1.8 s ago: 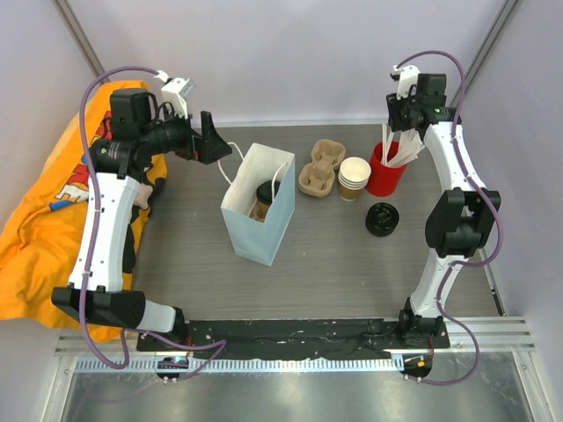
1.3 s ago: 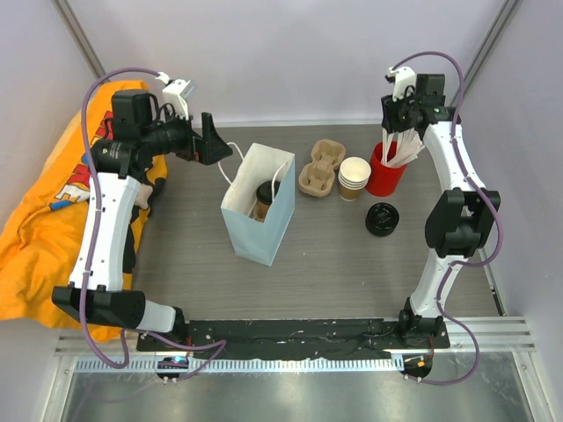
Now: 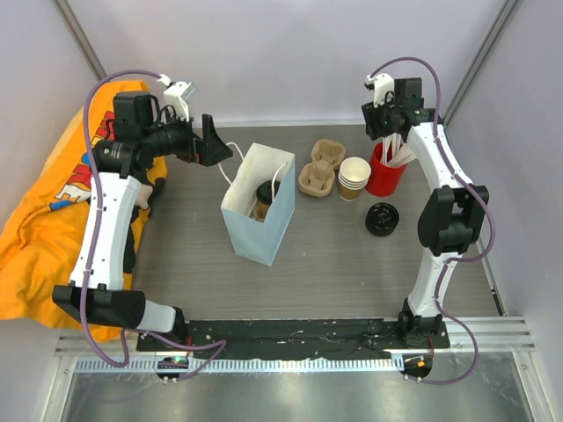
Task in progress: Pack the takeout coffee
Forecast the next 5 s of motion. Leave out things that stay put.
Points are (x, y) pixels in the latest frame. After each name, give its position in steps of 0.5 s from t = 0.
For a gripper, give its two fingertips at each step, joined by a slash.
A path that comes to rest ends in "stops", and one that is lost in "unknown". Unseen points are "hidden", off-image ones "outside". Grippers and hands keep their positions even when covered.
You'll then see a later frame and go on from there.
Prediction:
white wrapped straw: (384, 151) (384, 151) (384, 151) (384, 151) (383, 152) (383, 151) (385, 146) (384, 134) (371, 107) (353, 101) (336, 106)
robot's left gripper: (207, 144)/(232, 151) (208, 144)/(233, 152) (208, 144)/(233, 152) (208, 144)/(233, 152) (208, 144)/(233, 152) (208, 144)/(233, 152) (208, 144)/(233, 152) (208, 144)/(233, 152) (205, 143)/(231, 150) (200, 142)/(226, 149) (195, 142)/(221, 147)
robot's right gripper: (367, 132)/(380, 125) (367, 130)/(382, 123) (367, 125)/(383, 118) (369, 125)/(385, 118) (374, 128)/(384, 124) (379, 129)/(381, 128) (381, 128)/(381, 128) (390, 96)/(391, 96) (381, 69)/(381, 69) (372, 55)/(372, 55) (358, 60)/(358, 60)

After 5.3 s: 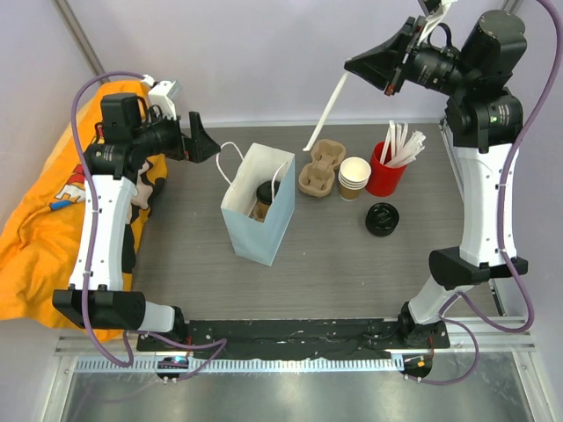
white wrapped straw: (326, 110) (283, 126) (253, 163) (255, 196) (260, 206) (261, 216) hidden hidden hidden hidden hidden
robot's right gripper: (345, 63)/(346, 63) (293, 79)/(293, 79) (249, 122)/(249, 122) (240, 169)/(240, 169) (244, 186)/(244, 186) (241, 204)/(241, 204) (243, 209)/(242, 203) (238, 206)/(236, 180) (236, 196)/(235, 165) (247, 162)/(254, 130) (275, 123)/(288, 96)

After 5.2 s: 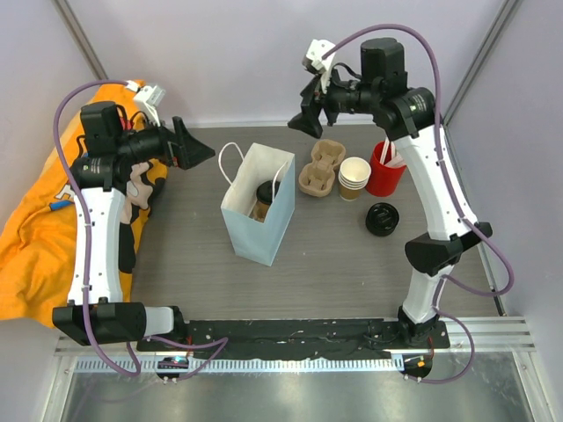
light blue paper bag: (258, 205) (258, 205) (258, 205) (258, 205) (258, 206) (258, 209) (263, 216) (274, 223) (276, 223) (283, 228) (290, 229)
coffee cup with black lid: (267, 200) (267, 200) (267, 200) (267, 200) (269, 201) (268, 203) (269, 210) (279, 217) (279, 217) (286, 221) (289, 222)
cardboard cup carrier: (265, 212) (265, 212) (265, 212) (265, 212) (265, 214) (263, 219) (265, 227) (277, 234) (278, 234) (285, 238) (289, 239)
robot's left gripper: (193, 143)/(214, 150) (224, 144)/(245, 155) (223, 146)/(245, 155) (227, 149)/(234, 153) (230, 152)/(231, 152) (235, 156)/(236, 156) (241, 168)/(241, 168) (246, 178)/(246, 179) (248, 181)/(249, 182) (246, 179)/(251, 184) (240, 165)/(252, 181)
robot's right gripper: (288, 125)/(299, 96) (299, 167)/(300, 141) (293, 172)/(292, 148) (282, 168)/(282, 162) (282, 166)/(282, 164) (286, 164)/(286, 163) (300, 170)/(300, 169) (306, 168)/(306, 167) (307, 172)/(307, 171) (307, 176)/(307, 167) (319, 187)/(320, 160)

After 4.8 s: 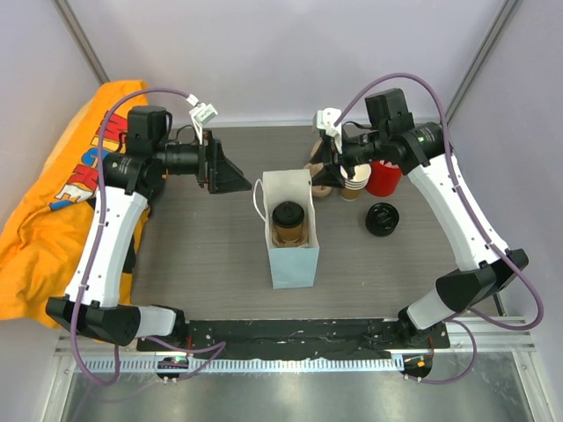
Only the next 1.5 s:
robot's left gripper: (244, 175)/(252, 185) (229, 152)/(247, 169) (172, 126)/(206, 135) (134, 119)/(170, 121)
robot's right gripper: (310, 182)/(311, 162) (332, 190)/(338, 153) (374, 154)/(406, 125) (405, 127)/(449, 110)

